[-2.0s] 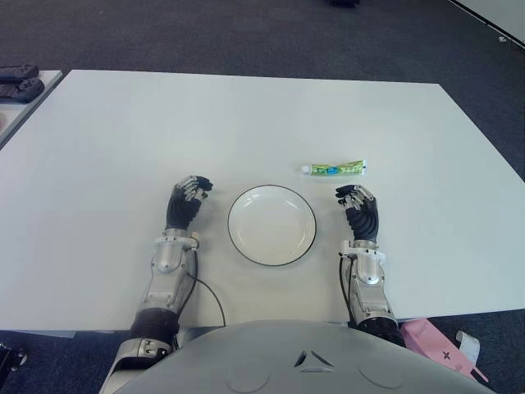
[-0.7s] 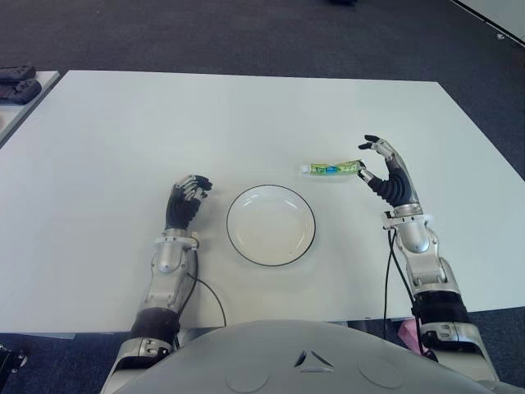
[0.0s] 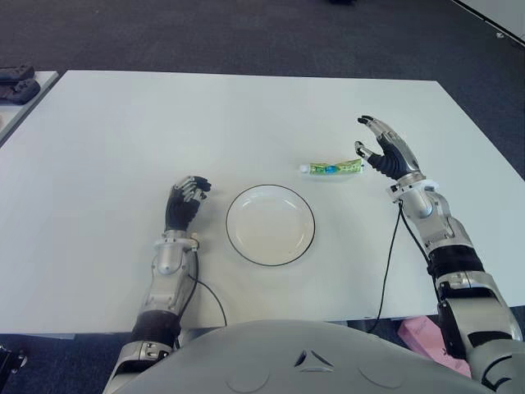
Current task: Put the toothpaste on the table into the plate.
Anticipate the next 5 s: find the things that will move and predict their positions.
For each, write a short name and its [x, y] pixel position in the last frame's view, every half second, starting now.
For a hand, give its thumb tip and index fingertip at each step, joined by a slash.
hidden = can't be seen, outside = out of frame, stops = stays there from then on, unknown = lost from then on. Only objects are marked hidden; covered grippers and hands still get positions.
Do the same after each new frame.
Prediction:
green toothpaste tube: [333, 169] [333, 169] [333, 169] [333, 169] [333, 169] [335, 172] [335, 172] [341, 170] [347, 169] [350, 170] [353, 171]
left robot hand: [204, 196]/[210, 186] [206, 196]/[212, 186] [205, 197]/[211, 187] [204, 198]/[210, 188] [204, 199]/[210, 189] [203, 203]/[209, 192] [199, 205]/[205, 195] stops
right robot hand: [358, 143]/[358, 119] [347, 140]/[345, 120] [334, 156]/[332, 137] [326, 175]/[322, 156] [323, 182]/[317, 163] [322, 184]/[317, 167] [319, 182]/[317, 165] [325, 178]/[321, 164] [334, 170]/[327, 163] [336, 169]/[331, 162] [338, 166]/[333, 159]

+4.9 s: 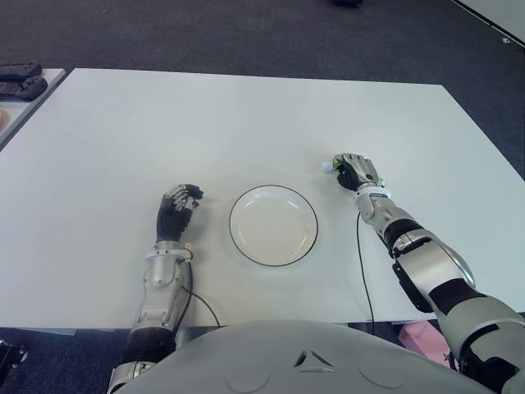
green toothpaste tube: [354, 172] [349, 166] [340, 160] [323, 163] [306, 180] [289, 196] [277, 211] [271, 225] [268, 234] stops
white plate with dark rim: [274, 226] [272, 225] [272, 225] [272, 225] [273, 226] [274, 227] [275, 230] [277, 235] stops
right robot hand: [339, 167]/[334, 161] [333, 162]/[329, 153] [323, 155]/[319, 143] [307, 159]/[301, 145] [290, 181]/[281, 168] [273, 202]/[261, 190] [262, 221]/[247, 204] [262, 237]/[240, 205] [262, 249]/[236, 204] [262, 254]/[239, 200] [264, 228]/[259, 169]

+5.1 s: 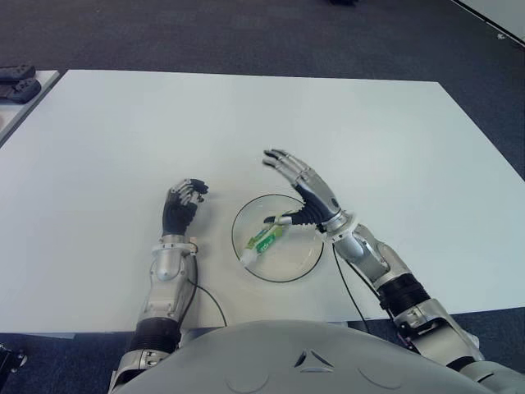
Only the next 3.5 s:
right robot hand: [264, 221]/[263, 162] [285, 194]/[312, 149] [340, 164]/[345, 157] [354, 178]/[352, 170] [353, 184]/[348, 176] [347, 186]/[342, 179] [342, 192]/[337, 183] [340, 199]/[336, 187]

